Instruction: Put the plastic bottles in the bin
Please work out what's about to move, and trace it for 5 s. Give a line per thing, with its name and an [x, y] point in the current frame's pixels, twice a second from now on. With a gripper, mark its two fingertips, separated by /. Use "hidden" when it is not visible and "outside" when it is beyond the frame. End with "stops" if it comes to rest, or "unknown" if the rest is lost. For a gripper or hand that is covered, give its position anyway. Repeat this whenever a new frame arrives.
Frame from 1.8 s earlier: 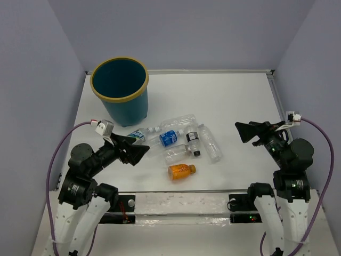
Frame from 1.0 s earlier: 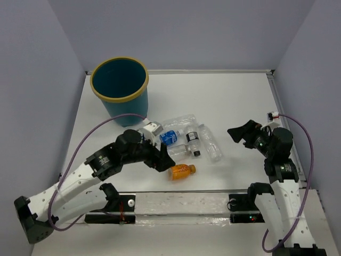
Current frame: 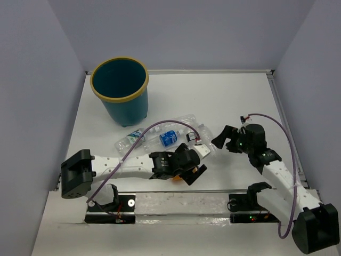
orange bottle: [183, 172] [183, 175] [183, 176] [190, 158] [150, 85] [126, 83] [119, 92] [117, 96] hidden hidden hidden
clear bottle with white cap: [210, 143] [210, 143] [210, 141] [215, 132] [216, 130] [198, 122] [161, 86] [130, 68] [121, 84] [121, 97] [121, 97]
robot's left gripper: [182, 161]/[194, 175] [179, 165]/[191, 180] [179, 172]/[188, 184] [182, 167]/[192, 179] [146, 88]/[163, 89] [102, 68]/[122, 63] [103, 82]/[123, 78] [117, 128]/[134, 127] [130, 136]/[144, 136] [149, 143]/[163, 145] [170, 143]/[185, 153]
robot's right gripper: [212, 141]/[225, 144] [205, 136]/[221, 137] [203, 137]/[217, 136] [207, 132]/[218, 131] [210, 126]/[220, 126] [192, 126]/[202, 124] [159, 80]/[169, 77] [118, 54]/[128, 50] [114, 75]/[128, 66] [177, 115]/[190, 110] [194, 136]/[207, 134]

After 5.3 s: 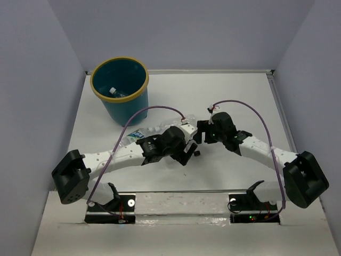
short clear wide-mouth bottle: [177, 154] [179, 156] [180, 154] [169, 118] [127, 71] [128, 90] hidden hidden hidden hidden hidden
black-label bottle: [193, 140] [194, 140] [196, 139] [197, 141] [191, 131] [162, 90] [127, 67] [115, 90] [113, 93] stops
robot's left gripper: [176, 145]/[189, 156] [175, 149]/[187, 161] [177, 156]/[188, 166] [163, 121]/[179, 127] [116, 74]/[133, 69] [107, 86]/[127, 81] [114, 129]/[131, 126] [125, 139]/[141, 137] [152, 141]/[169, 146] [156, 136]/[172, 143] [158, 140]/[173, 147]
robot's right gripper: [193, 137]/[206, 135] [191, 138]/[204, 136] [191, 140]/[200, 139] [195, 144]/[203, 143] [192, 136]/[199, 133] [164, 96]/[171, 93] [123, 57]/[131, 54] [113, 79]/[124, 73] [171, 103]/[182, 97] [195, 122]/[204, 122] [197, 123]/[207, 125]

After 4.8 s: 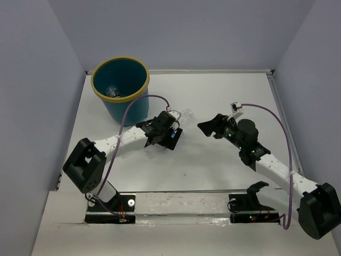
blue-label bottle: [164, 141] [167, 144] [169, 147] [161, 107] [137, 68] [124, 74] [128, 82] [131, 84] stops
clear bottle with white cap: [175, 121] [175, 118] [174, 117] [176, 121] [184, 121] [184, 105] [163, 74] [133, 51] [125, 77] [123, 82] [123, 82]
robot's left gripper: [158, 137]/[173, 145] [160, 143]/[174, 150] [162, 155]/[174, 158] [163, 131]/[176, 133] [133, 68]/[148, 65] [108, 73]/[125, 67] [106, 88]/[126, 84] [111, 129]/[129, 128] [106, 126]/[124, 125] [88, 116]/[109, 113] [94, 116]/[114, 112]
robot's right gripper: [198, 124]/[207, 124] [193, 125]/[203, 128] [179, 117]/[191, 122] [172, 115]/[182, 120] [184, 117]/[190, 119] [188, 101]/[194, 101] [161, 66]/[168, 65] [129, 46]/[137, 43] [122, 81]/[135, 71] [135, 126]/[138, 107] [132, 153]/[131, 135]

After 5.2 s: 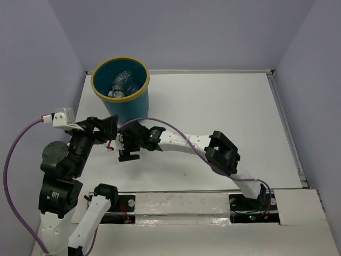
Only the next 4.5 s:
bottle with green and blue label: [133, 141] [133, 141] [132, 141] [131, 116] [131, 74] [120, 64] [126, 70] [121, 89] stops
robot's left gripper: [98, 116]/[117, 114] [109, 123]/[127, 121] [107, 125]/[125, 123] [95, 124]/[115, 120] [97, 131]/[114, 125] [104, 133]/[120, 127] [104, 133]/[120, 127] [103, 133]/[119, 127] [104, 131]/[120, 126] [103, 130]/[119, 126]
robot's right gripper: [128, 154]/[125, 136] [126, 151]/[122, 135] [129, 149]/[129, 137] [127, 127]/[133, 113] [124, 65]/[135, 53] [110, 61]/[121, 53] [116, 64]/[131, 54] [119, 65]/[136, 54] [180, 102]/[196, 91] [215, 137]/[228, 130]

